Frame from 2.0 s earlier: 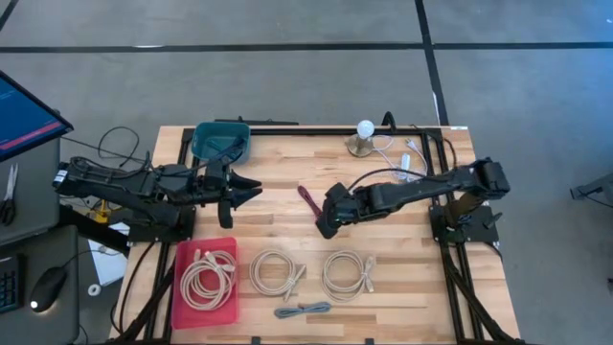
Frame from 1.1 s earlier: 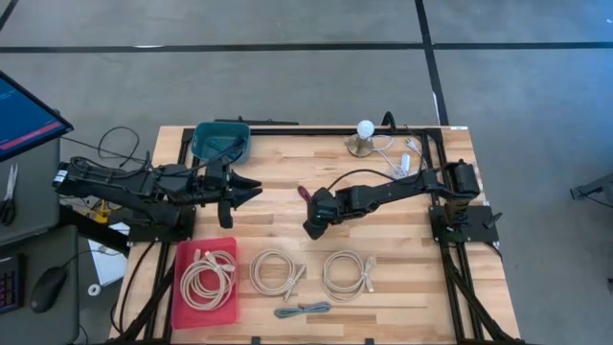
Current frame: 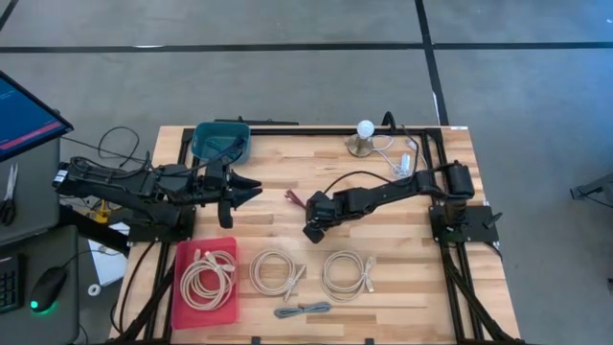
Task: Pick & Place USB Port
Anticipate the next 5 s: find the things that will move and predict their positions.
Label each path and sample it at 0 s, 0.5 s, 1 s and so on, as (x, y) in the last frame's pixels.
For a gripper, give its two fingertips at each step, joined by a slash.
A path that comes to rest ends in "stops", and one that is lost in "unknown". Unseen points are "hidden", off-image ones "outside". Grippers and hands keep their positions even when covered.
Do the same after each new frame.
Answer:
purple bundled cable: (303, 204) (296, 181) (291, 176) (287, 184) (284, 185) (284, 189) (281, 189) (275, 184) (246, 163) (217, 144) (216, 143)
robot's left gripper: (261, 183)/(262, 189) (261, 183)/(262, 189) (262, 173)/(264, 183) (264, 173)/(263, 185) (268, 174)/(268, 186) (272, 173)/(271, 184) (272, 177)/(271, 179) (265, 173)/(265, 174) (223, 145)/(224, 145) (201, 137)/(202, 137) (197, 140)/(197, 140)
robot's right gripper: (316, 222)/(317, 222) (310, 201)/(310, 200) (308, 194)/(308, 193) (301, 203)/(302, 202) (299, 205)/(299, 204) (301, 209)/(301, 209) (301, 209)/(301, 209) (302, 213)/(303, 206) (309, 206)/(311, 200) (333, 179)/(335, 174) (336, 178)/(338, 173)

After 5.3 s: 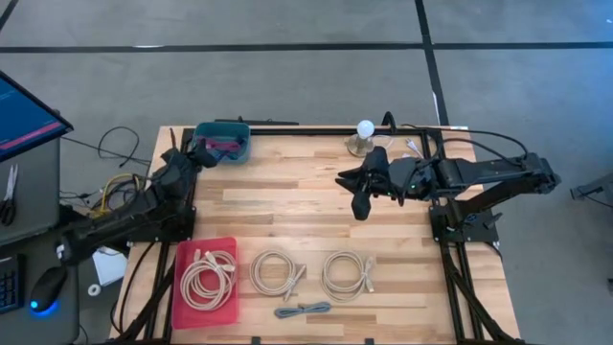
robot's left gripper: (203, 141)/(204, 141) (201, 135)/(201, 135) (208, 135)/(208, 135) (207, 132)/(211, 129) (206, 132)/(212, 128) (214, 139)/(219, 136) (222, 132)/(222, 132) (223, 134)/(223, 134) (243, 139)/(243, 139) (247, 160)/(247, 160) (256, 189)/(256, 189)

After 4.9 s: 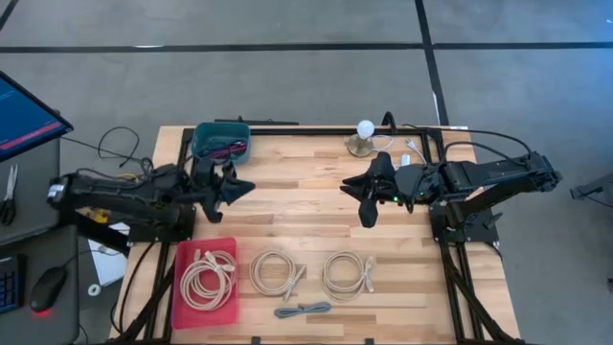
beige coiled cable: (347, 275) (347, 275) (347, 275) (347, 275) (347, 275) (347, 275) (347, 275) (347, 275) (347, 274) (348, 271) (338, 255)
robot's left gripper: (255, 186)/(255, 186) (268, 204)/(268, 204) (246, 192)/(246, 193) (243, 190)/(243, 191) stops
robot's right gripper: (340, 187)/(342, 182) (340, 194)/(341, 189) (339, 192)/(340, 187) (342, 192)/(343, 187) (363, 212)/(366, 206) (364, 232)/(371, 221) (357, 257)/(364, 246) (352, 270)/(359, 259) (352, 268)/(359, 258) (357, 261)/(357, 260) (346, 236)/(346, 236)

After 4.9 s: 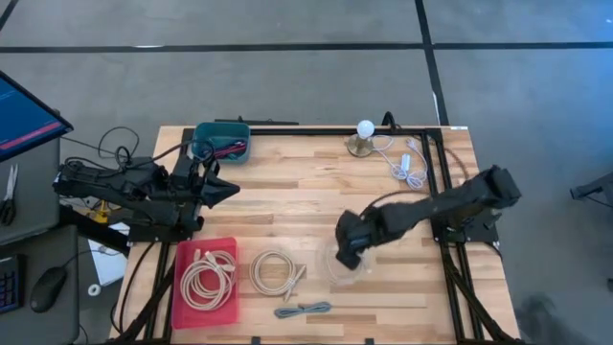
beige coiled cable: (344, 261) (317, 233) (298, 208) (294, 198) (289, 196) (286, 196) (282, 196) (278, 195) (264, 201) (245, 222) (221, 262)
robot's left gripper: (240, 188)/(239, 189) (240, 188)/(239, 189) (248, 187)/(247, 189) (263, 188)/(260, 192) (272, 192)/(269, 195) (272, 192)/(268, 196) (270, 195)/(270, 196) (263, 193)/(262, 194) (243, 194)/(243, 194) (229, 215)/(229, 215) (211, 268)/(211, 268)
robot's right gripper: (349, 243)/(349, 243) (326, 216)/(326, 216) (307, 193)/(307, 192) (302, 181)/(303, 181) (300, 180)/(300, 180) (292, 183)/(292, 183) (290, 181)/(290, 180) (289, 185)/(291, 181) (319, 179)/(321, 174) (360, 149)/(364, 145) (365, 150)/(370, 146)

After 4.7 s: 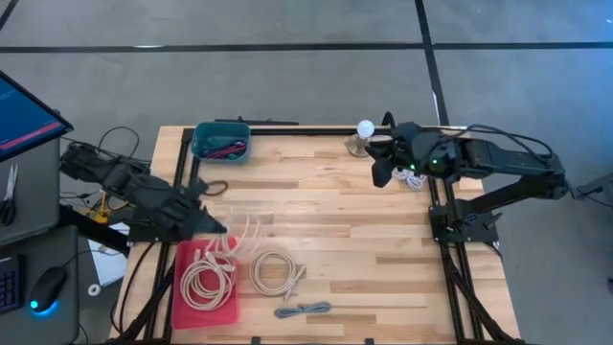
beige coiled cable: (237, 235) (211, 280) (199, 282) (203, 285) (204, 283) stops
robot's left gripper: (226, 230)/(226, 230) (207, 274)/(207, 274) (195, 285)/(195, 286) (206, 285)/(206, 286) (207, 284)/(208, 289) (207, 281)/(208, 290) (246, 243)/(246, 249) (266, 197)/(264, 205) (266, 195)/(265, 203) stops
robot's right gripper: (364, 148)/(368, 145) (369, 148)/(373, 145) (369, 147)/(373, 144) (369, 148)/(373, 144) (369, 148)/(373, 144) (367, 150)/(372, 147) (361, 166)/(365, 162) (360, 171)/(363, 166) (360, 171)/(363, 166) (354, 182)/(356, 178) (345, 253)/(344, 248)

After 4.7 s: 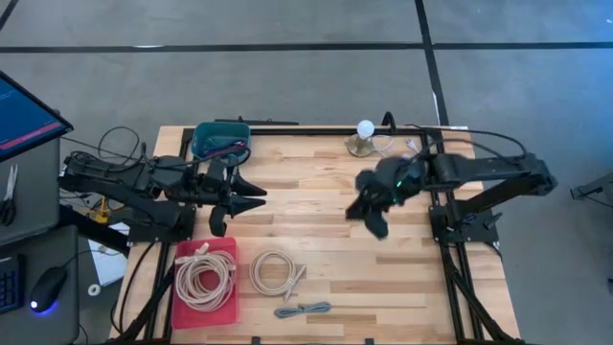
gray bundled cable: (303, 310) (303, 310) (303, 310) (303, 310) (303, 310) (303, 310) (303, 310) (303, 310) (302, 308) (302, 307) (303, 291)
robot's right gripper: (345, 216)/(345, 211) (346, 270)/(345, 264) (340, 304)/(341, 291) (332, 300)/(333, 291) (318, 298)/(320, 288) (319, 311)/(321, 302) (322, 315)/(324, 306) (323, 313)/(324, 307) (323, 313)/(324, 307) (325, 312)/(325, 312) (321, 302)/(321, 302)

